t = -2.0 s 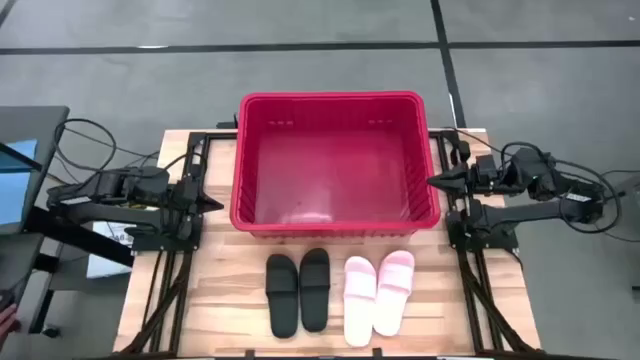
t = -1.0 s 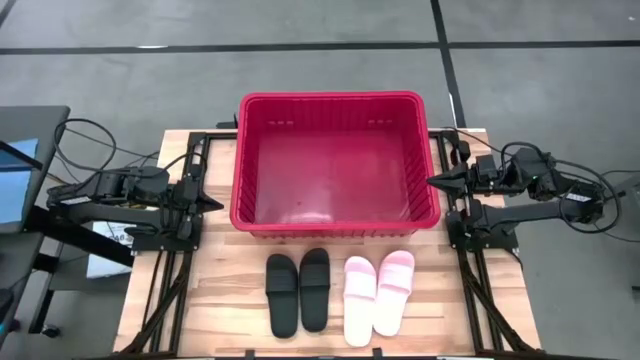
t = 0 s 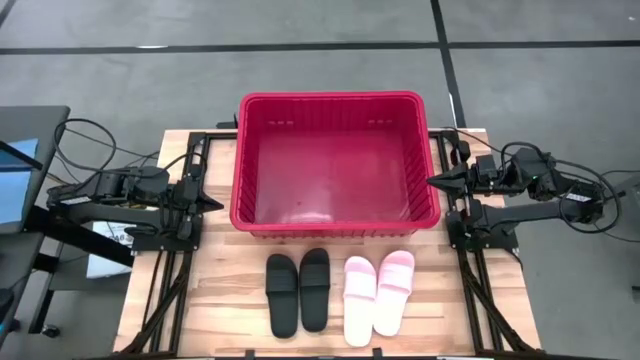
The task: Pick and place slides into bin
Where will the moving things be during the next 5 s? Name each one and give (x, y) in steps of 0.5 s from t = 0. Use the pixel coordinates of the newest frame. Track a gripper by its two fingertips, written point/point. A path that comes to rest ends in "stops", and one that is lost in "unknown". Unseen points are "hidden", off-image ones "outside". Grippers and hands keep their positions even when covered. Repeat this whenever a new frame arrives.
robot's left gripper: (224, 207)/(224, 207) (224, 207)/(224, 207) (223, 212)/(223, 212) (192, 190)/(192, 190) (212, 215)/(212, 215) (223, 250)/(223, 250) (238, 263)/(238, 263) (249, 299)/(249, 299) (266, 319)/(266, 319) (273, 328)/(273, 328) (279, 338)/(279, 338)

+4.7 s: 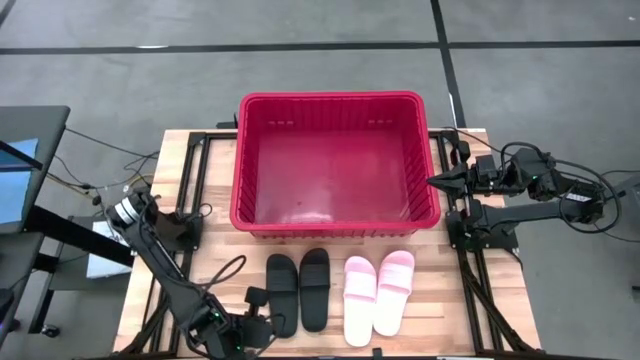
black slide sandal: (282, 295) (282, 295) (282, 295) (282, 295) (282, 295) (282, 295) (282, 295) (282, 295) (282, 295) (282, 296) (280, 320)
robot's left gripper: (275, 333)/(275, 333) (283, 335)/(283, 335) (286, 334)/(286, 334) (276, 302)/(276, 302) (278, 292)/(278, 300) (279, 296)/(279, 306) (278, 288)/(278, 298) (278, 283)/(279, 292) (280, 279)/(281, 289) (278, 293)/(278, 294) (273, 303)/(274, 303)

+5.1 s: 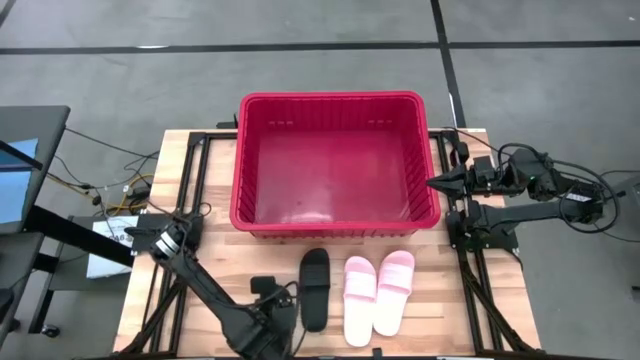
black slide sandal: (279, 326) (279, 339) (290, 300) (300, 248) (309, 196) (317, 156) (315, 164) (313, 170) (311, 175) stops
robot's left gripper: (273, 306)/(273, 306) (281, 315)/(281, 315) (287, 272)/(287, 272) (288, 179)/(288, 179) (304, 131)/(304, 131) (312, 137)/(312, 137) (312, 148)/(312, 148) (308, 156)/(308, 156) (312, 161)/(312, 161) (311, 163)/(311, 164) (310, 160)/(312, 167)

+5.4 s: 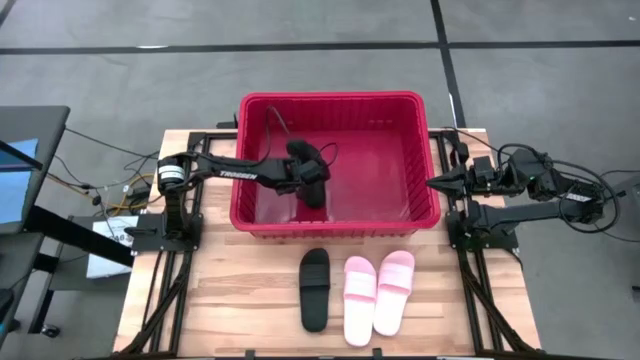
robot's left gripper: (307, 156)/(309, 166) (309, 158)/(310, 168) (297, 142)/(298, 154) (293, 189)/(293, 203) (289, 234)/(290, 249) (306, 250)/(308, 263) (317, 269)/(319, 282) (318, 285)/(318, 294) (311, 279)/(312, 288) (309, 279)/(309, 287) (306, 278)/(306, 286)

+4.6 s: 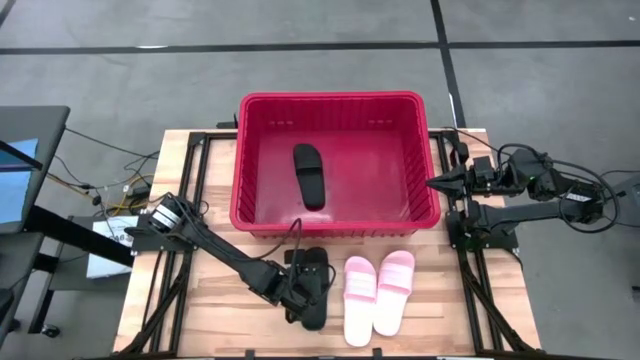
black slide sandal: (314, 288) (314, 288) (314, 288) (314, 287) (316, 283) (311, 300) (318, 318) (328, 271) (306, 188) (284, 156) (280, 157)
robot's left gripper: (308, 278)/(308, 286) (305, 278)/(305, 287) (304, 275)/(304, 284) (307, 272)/(307, 280) (311, 271)/(311, 273) (310, 287)/(310, 287) (311, 306)/(311, 306) (320, 257)/(320, 257) (297, 177)/(297, 177) (267, 137)/(267, 137) (277, 136)/(277, 136)

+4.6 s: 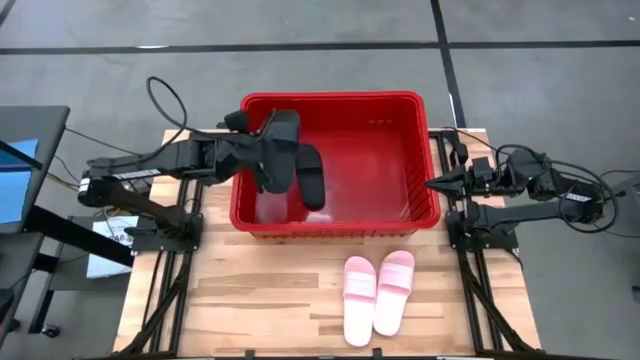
black slide sandal: (280, 152) (280, 158) (281, 164) (282, 168) (282, 170) stops
robot's left gripper: (272, 136)/(272, 136) (275, 137)/(275, 137) (273, 143)/(273, 143) (279, 155)/(279, 155) (277, 155)/(277, 155) (276, 154)/(276, 154) (277, 155)/(277, 155) (278, 156)/(278, 156) (278, 155)/(279, 158) (275, 151)/(278, 157) (278, 148)/(281, 155)

